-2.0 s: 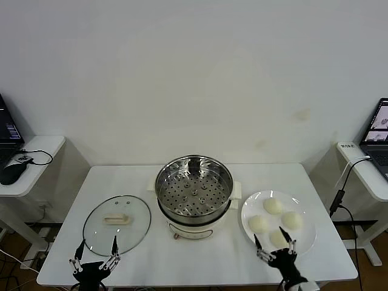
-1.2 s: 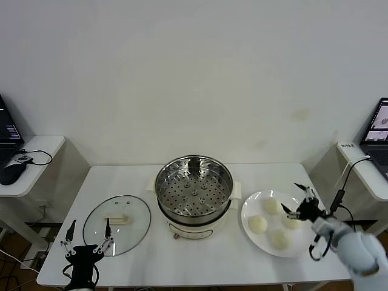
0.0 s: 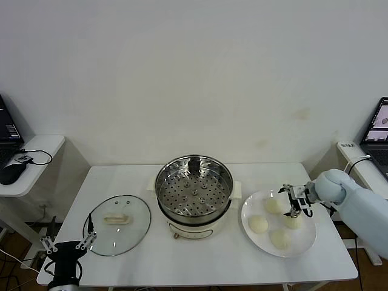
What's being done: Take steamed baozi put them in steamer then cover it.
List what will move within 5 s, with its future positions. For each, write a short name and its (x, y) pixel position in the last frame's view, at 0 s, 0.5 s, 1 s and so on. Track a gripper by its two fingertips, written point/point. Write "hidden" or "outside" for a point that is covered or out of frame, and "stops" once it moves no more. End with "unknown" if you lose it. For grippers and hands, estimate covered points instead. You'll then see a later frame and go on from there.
white baozi: (273, 206) (273, 206) (273, 206) (277, 199) (271, 181) (239, 159) (201, 164) (193, 171) stops
robot's left gripper: (54, 217)/(88, 214) (48, 218)/(83, 214) (46, 217)/(81, 214) (43, 217)/(79, 213) (45, 215)/(80, 211) (40, 216)/(75, 211) (33, 218)/(69, 213) (32, 218)/(69, 213) (31, 219)/(67, 214) (28, 217)/(65, 212) (33, 213)/(69, 208)
robot's right gripper: (278, 196)/(282, 216) (272, 196)/(276, 216) (272, 200)/(275, 215) (274, 199)/(277, 212) (271, 171)/(274, 186) (229, 147)/(234, 162) (192, 163)/(202, 175) (187, 170)/(200, 178) (187, 171)/(202, 179) (197, 152)/(214, 169) (253, 162)/(263, 185)

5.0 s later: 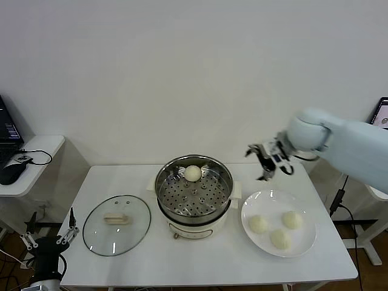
white baozi: (258, 224) (258, 224) (258, 224) (258, 224) (258, 224) (258, 221) (268, 196) (238, 169) (189, 172) (173, 183) (171, 187)
robot's left gripper: (33, 213)/(69, 208) (38, 212)/(73, 207) (34, 215)/(70, 210) (31, 215)/(67, 210) (31, 215)/(67, 210) (30, 215)/(66, 210) (28, 212)/(65, 207) (27, 210)/(64, 206) (24, 210)/(61, 205) stops
robot's right gripper: (253, 162)/(263, 185) (276, 192)/(283, 216) (269, 208)/(275, 231) (261, 214)/(266, 236) (257, 217)/(262, 236) (258, 215)/(262, 231) (268, 188)/(271, 204) (235, 158)/(237, 175) (187, 167)/(189, 183) (173, 179)/(175, 195) (175, 179)/(176, 198)

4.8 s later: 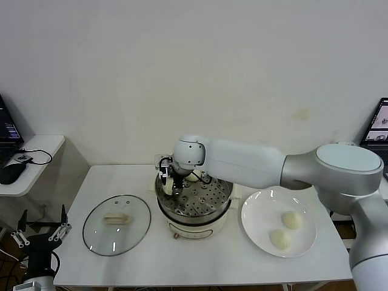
white baozi: (280, 238) (280, 238) (280, 238) (280, 238) (280, 238) (280, 238) (280, 238) (281, 238) (281, 223) (277, 197) (239, 166)
robot's left gripper: (24, 211)/(61, 205) (23, 210)/(60, 205) (26, 208)/(63, 203) (34, 209)/(70, 204) (34, 213)/(70, 208) (30, 216)/(66, 211) stops
robot's right gripper: (173, 180)/(174, 196) (180, 172)/(182, 194) (218, 162)/(224, 185) (269, 184)/(280, 208) (289, 212)/(300, 236) (282, 223)/(293, 247) (278, 228)/(287, 250) (278, 231)/(285, 251) (279, 230)/(285, 244) (277, 193)/(281, 208) (240, 153)/(245, 168)

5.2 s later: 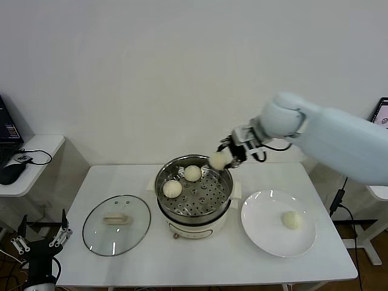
white baozi: (219, 160) (195, 185) (194, 200) (193, 205) stops
robot's left gripper: (25, 215)/(62, 209) (21, 217)/(59, 210) (20, 218)/(58, 211) (20, 218)/(58, 211) (19, 216)/(57, 209) (25, 211)/(63, 205) (33, 211)/(70, 205) (31, 212)/(68, 207) stops
robot's right gripper: (218, 155)/(225, 170) (191, 181)/(202, 194) (190, 198)/(203, 207) (186, 200)/(206, 211) (196, 174)/(214, 190) (246, 162)/(256, 184) (285, 187)/(292, 210) (294, 205)/(301, 228) (292, 210)/(298, 232) (291, 211)/(295, 230) (292, 214)/(295, 227)

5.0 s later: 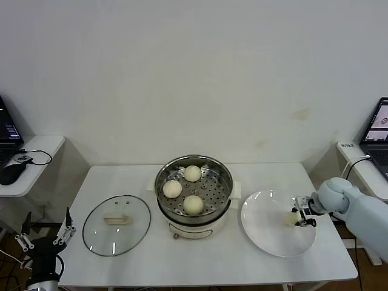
white baozi: (292, 218) (288, 194) (248, 160) (215, 172) (209, 179) (210, 185) stops
robot's left gripper: (28, 213)/(66, 208) (29, 210)/(67, 205) (30, 208)/(67, 203) (26, 208)/(64, 203) (25, 208)/(63, 203) (24, 208)/(62, 203) (23, 207)/(61, 201) (29, 206)/(66, 201) (37, 209)/(74, 204) (53, 210)/(86, 212) (77, 219)/(95, 231)
robot's right gripper: (292, 214)/(295, 227) (289, 194)/(291, 207) (253, 157)/(254, 171) (214, 165)/(215, 179) (208, 178)/(209, 191) (212, 181)/(212, 194) (217, 169)/(216, 190) (223, 160)/(215, 182) (236, 149)/(219, 166) (290, 176)/(265, 183) (324, 206)/(296, 208)

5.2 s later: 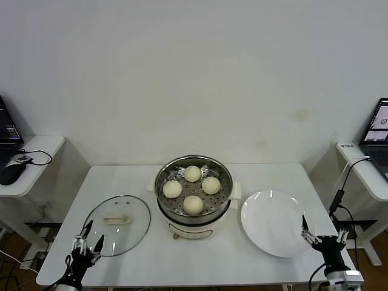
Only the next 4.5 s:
glass lid with cream handle: (117, 226) (117, 226) (117, 226) (117, 226) (117, 225) (115, 222) (109, 213) (104, 204) (107, 195) (144, 189)
robot's left gripper: (88, 221)/(101, 235) (102, 217)/(109, 232) (106, 209)/(112, 223) (109, 201)/(114, 215) (108, 196)/(114, 210) (110, 201)/(112, 207) (103, 200)/(104, 201) (79, 190)/(80, 191) (91, 172)/(92, 173) (130, 165)/(130, 166)
robot's right gripper: (332, 213)/(304, 213) (339, 225)/(311, 222) (342, 231)/(313, 228) (342, 235)/(314, 231) (343, 236)/(314, 232) (343, 237)/(314, 233) (338, 236)/(310, 233) (328, 234)/(300, 233) (312, 228)/(285, 229) (303, 226)/(277, 228)

